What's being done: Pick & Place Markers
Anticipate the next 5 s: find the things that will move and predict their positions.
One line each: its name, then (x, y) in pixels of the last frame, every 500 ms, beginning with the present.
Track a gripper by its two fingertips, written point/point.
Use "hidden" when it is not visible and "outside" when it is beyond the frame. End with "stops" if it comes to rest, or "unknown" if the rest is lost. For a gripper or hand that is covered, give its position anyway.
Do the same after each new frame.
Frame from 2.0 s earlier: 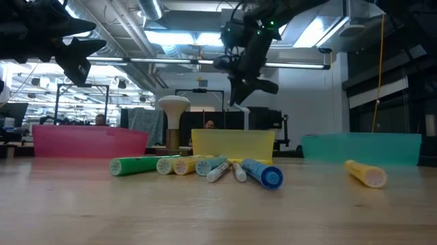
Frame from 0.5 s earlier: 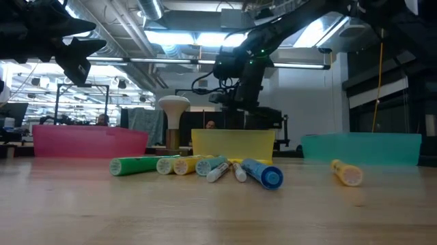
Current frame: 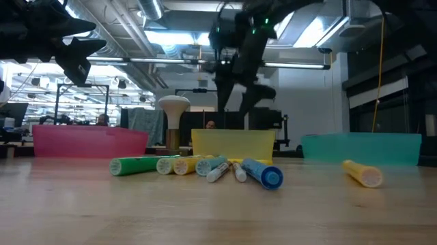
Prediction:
white marker with brown cap: (238, 171) (238, 171) (238, 171) (238, 171) (238, 171) (238, 171) (238, 171) (256, 171) (254, 171) (253, 171) (257, 171)
blue Sharpie highlighter: (262, 174) (262, 174) (262, 174) (262, 174) (262, 174) (262, 174) (262, 174) (276, 174) (270, 174) (268, 174) (272, 174)
robot's right gripper: (220, 111)/(238, 118) (218, 95)/(236, 106) (224, 74)/(252, 93) (217, 83)/(253, 102) (226, 125)/(256, 132) (234, 149)/(262, 150) (234, 157)/(261, 156) (244, 167)/(270, 163) (244, 168)/(272, 165) (246, 168)/(273, 164) (250, 167)/(269, 164)

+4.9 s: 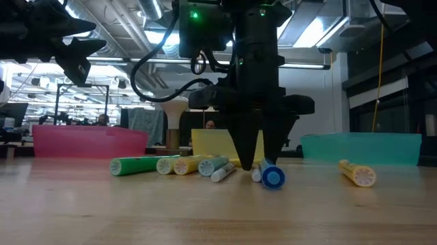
white marker with brown cap: (256, 171) (260, 171) (266, 172) (272, 172) (274, 171) (272, 171) (257, 155) (231, 126) (225, 114) (235, 116) hidden
white marker with purple cap: (224, 171) (226, 171) (226, 171) (226, 171) (226, 171) (227, 171) (229, 171) stops
orange-yellow highlighter: (357, 173) (356, 173) (356, 173) (372, 174) (370, 173) (363, 173) stops
blue Sharpie highlighter: (271, 174) (275, 174) (296, 174) (334, 175) (342, 175) (337, 175) stops
robot's right gripper: (249, 167)/(270, 164) (253, 167)/(267, 165) (253, 170)/(265, 169) (255, 171)/(259, 171) (255, 172)/(258, 171) (255, 172)/(258, 171) (237, 155)/(240, 155) (217, 122)/(220, 123) (215, 108)/(217, 109) (230, 113)/(232, 114) (231, 131)/(232, 132)

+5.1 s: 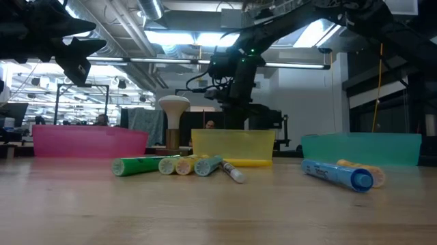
white marker with purple cap: (233, 171) (233, 171) (233, 171) (233, 171) (233, 171) (233, 171) (235, 172) (246, 172) (259, 173) (257, 173) (262, 172)
robot's right gripper: (230, 132)/(233, 133) (223, 129)/(232, 131) (208, 110)/(219, 115) (202, 101)/(217, 108) (211, 106)/(230, 112) (223, 138)/(245, 139) (228, 163)/(249, 161) (237, 172)/(259, 169) (237, 177)/(259, 174) (240, 178)/(247, 177) (242, 179)/(247, 178)

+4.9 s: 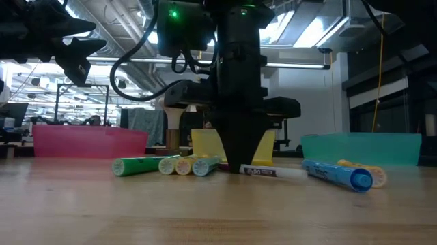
white marker with purple cap: (262, 171) (262, 173) (252, 152) (243, 130) (233, 109) (235, 112) (236, 124) hidden hidden hidden hidden
robot's right gripper: (242, 178)/(247, 178) (235, 170)/(239, 170) (230, 138)/(233, 139) (220, 111)/(223, 111) (223, 107)/(225, 107) (229, 109)/(231, 110) (230, 121)/(232, 122) (227, 126)/(238, 130) (215, 113)/(231, 121) (216, 94)/(234, 107) (234, 80)/(259, 98)

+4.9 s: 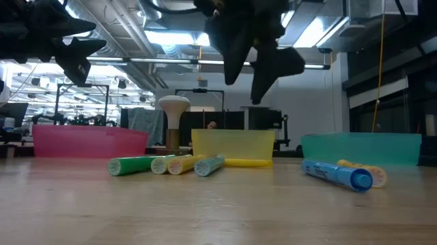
orange-yellow highlighter: (362, 173) (362, 173) (362, 173) (362, 173) (362, 173) (362, 173) (369, 174) (380, 174) (389, 175) stops
robot's right gripper: (232, 82)/(255, 99) (242, 82)/(270, 97) (270, 108)/(295, 116) (309, 122)/(334, 129) (321, 123)/(357, 129) (334, 129)/(370, 132) (345, 158)/(382, 158) (360, 180)/(397, 179) (363, 183)/(392, 182) (372, 183)/(381, 182) (372, 183)/(381, 183)

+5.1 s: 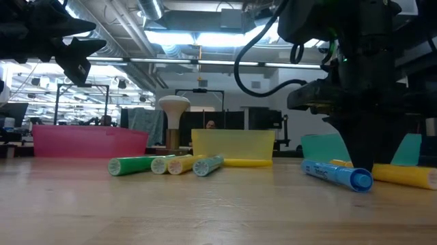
orange-yellow highlighter: (386, 174) (376, 155) (366, 136) (353, 115) (330, 87) (323, 84) (337, 91) (347, 106) hidden hidden hidden
robot's right gripper: (373, 183)/(382, 183) (374, 184)/(383, 184) (372, 162)/(380, 161) (332, 115)/(338, 115) (322, 92)/(327, 92) (318, 87)/(322, 87) (330, 93)/(334, 92) (344, 111)/(348, 111) (337, 112)/(352, 111) (322, 95)/(338, 98) (326, 99)/(344, 102)

